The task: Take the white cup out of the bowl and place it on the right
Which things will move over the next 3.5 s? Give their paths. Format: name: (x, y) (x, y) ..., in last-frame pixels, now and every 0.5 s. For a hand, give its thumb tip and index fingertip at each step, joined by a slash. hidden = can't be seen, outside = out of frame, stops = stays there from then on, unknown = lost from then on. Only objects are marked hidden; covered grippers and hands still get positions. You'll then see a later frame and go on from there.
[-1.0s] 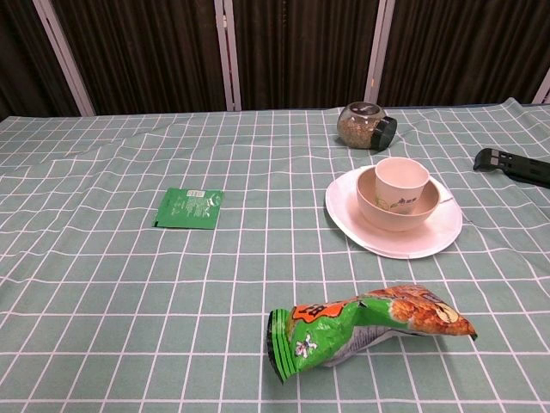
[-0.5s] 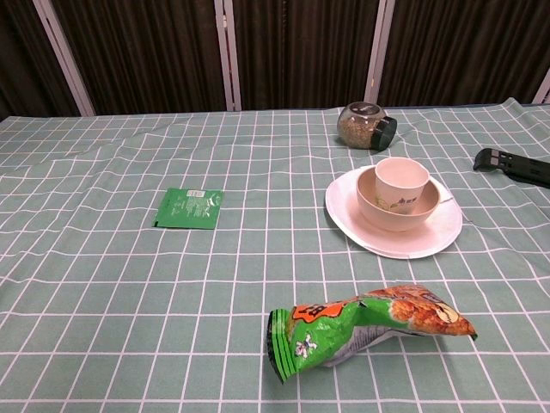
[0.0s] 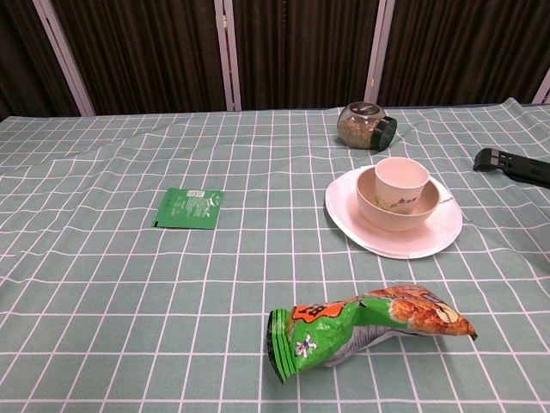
white paper cup: (400, 188) (400, 188) (400, 188) (391, 179) (462, 125) (528, 182) (531, 197) (532, 194)
right robot hand: outside (437, 198)/(425, 164) (413, 196)/(409, 177) (401, 184)/(404, 176) (478, 126)/(482, 117) (545, 180)/(547, 172) (547, 206)/(548, 195) outside

